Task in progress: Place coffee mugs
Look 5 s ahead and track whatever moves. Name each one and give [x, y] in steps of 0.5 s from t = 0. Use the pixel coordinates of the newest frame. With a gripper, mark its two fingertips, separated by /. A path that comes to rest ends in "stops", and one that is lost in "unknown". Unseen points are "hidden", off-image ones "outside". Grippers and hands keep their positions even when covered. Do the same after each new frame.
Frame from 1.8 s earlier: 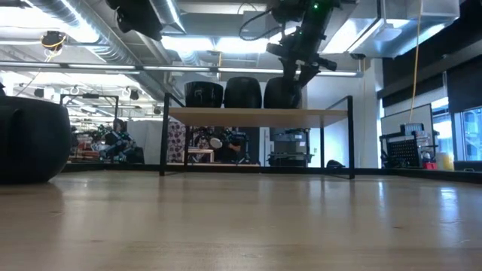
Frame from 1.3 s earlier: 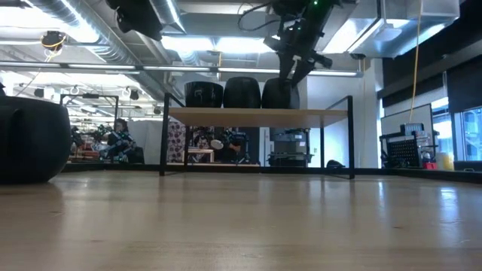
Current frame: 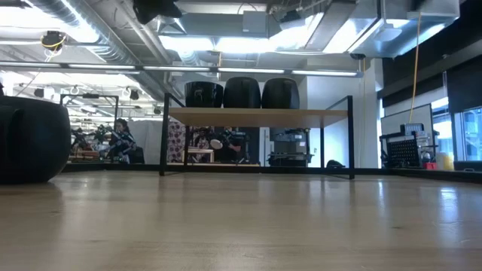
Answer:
black rounded mug: hidden hidden hidden hidden hidden [411, 137] [370, 140] [350, 142] stops
robot's left gripper: [180, 16]/[178, 2] [194, 32]/[195, 16] [187, 36]/[189, 18] [190, 37]/[188, 20] [183, 33]/[176, 15] [192, 36]/[188, 21] [184, 43]/[180, 29] [187, 40]/[182, 25] [244, 35]/[248, 18] [315, 74]/[330, 64] [315, 104]/[330, 96]
robot's right gripper: outside/[413, 7] outside outside outside outside [422, 101]/[422, 101] [346, 116]/[346, 116] [334, 82]/[340, 103] outside outside outside

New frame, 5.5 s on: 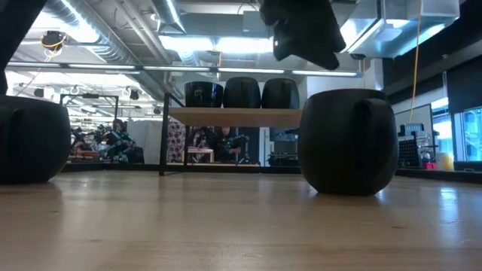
black rounded mug: [348, 142] [346, 142] [336, 138] [269, 56] [237, 46] [216, 59] [198, 71] [194, 79] [200, 81] stops
robot's left gripper: [335, 69]/[339, 55] [343, 104]/[348, 95] [342, 109]/[342, 109] [265, 5]/[264, 4] [207, 25]/[206, 24] [195, 44]/[194, 43] [193, 51]/[193, 50] [189, 63]/[188, 62] [198, 64]/[198, 64] stops
robot's right gripper: outside outside outside outside [449, 35]/[449, 67] [394, 68]/[405, 90] stops

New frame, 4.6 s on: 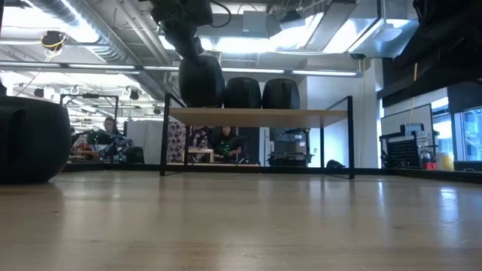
robot's left gripper: [199, 66]/[198, 65] [198, 67]/[197, 66] [198, 68]/[198, 67] [198, 65]/[198, 64] [199, 67]/[199, 64] [196, 72]/[195, 68] [194, 73]/[194, 69] [196, 67]/[196, 64] [195, 57]/[195, 54] [190, 33]/[190, 29] [154, 6]/outside
robot's right gripper: [396, 69]/[407, 91] [396, 69]/[407, 91] [396, 69]/[407, 92] [396, 69]/[407, 91] [396, 69]/[407, 92] [396, 67]/[407, 90] [394, 61]/[404, 85] [394, 62]/[404, 86] [397, 64]/[406, 88] [412, 68]/[422, 94] [401, 51]/[416, 91]

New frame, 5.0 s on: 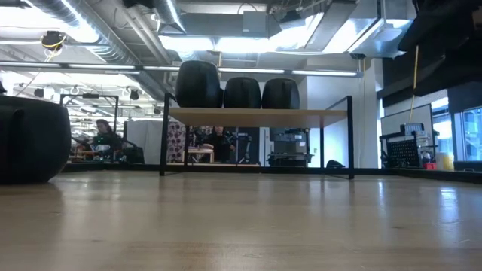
black rounded mug: [21, 140] [21, 140] [21, 140] [21, 140] [21, 140] [53, 139] [126, 102] [164, 114] [202, 126] [237, 141] [242, 144]
robot's left gripper: [154, 6]/outside [96, 40]/[99, 28] [49, 83]/[55, 76] [47, 102]/[52, 97] [51, 124]/[56, 120] [67, 123]/[67, 123] [139, 81]/[139, 80] [226, 96]/[227, 95] [247, 119]/[248, 118] [254, 118]/[258, 116] [257, 100]/[266, 92]
robot's right gripper: [401, 51]/[416, 91] [415, 56]/[419, 91] [419, 59]/[422, 94] [427, 73]/[429, 103] [431, 72]/[435, 104] [412, 66]/[417, 96] [412, 65]/[417, 96] [412, 65]/[417, 96] [418, 67]/[421, 98] stops

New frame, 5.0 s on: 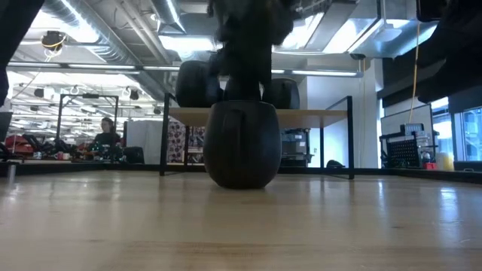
black rounded mug: [242, 144] [242, 144] [242, 144] [242, 144] [241, 144] [237, 144] [242, 104] [245, 59] [244, 76] [241, 80] [241, 82]
robot's left gripper: [257, 100]/[266, 92] outside [140, 5]/outside outside outside outside outside [120, 3]/outside stops
robot's right gripper: [420, 67]/[423, 98] outside/[375, 45] outside/[279, 36] [215, 91]/[257, 109] [227, 119]/[260, 130] [242, 127]/[250, 129] [252, 84]/[258, 87] [247, 42]/[252, 44] [246, 58]/[251, 59] [241, 66]/[245, 67] [240, 67]/[245, 69]

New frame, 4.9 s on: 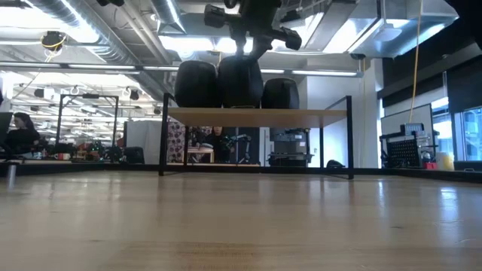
robot's left gripper: [122, 3]/outside [122, 3]/outside [121, 3]/outside [122, 3]/outside [122, 3]/outside [120, 3]/outside outside outside outside outside outside
robot's right gripper: [240, 67]/[244, 68] [239, 66]/[247, 68] [237, 68]/[248, 70] [235, 66]/[252, 69] [235, 48]/[251, 52] outside outside outside/[303, 6] outside/[303, 6] outside/[303, 8] outside/[302, 8]

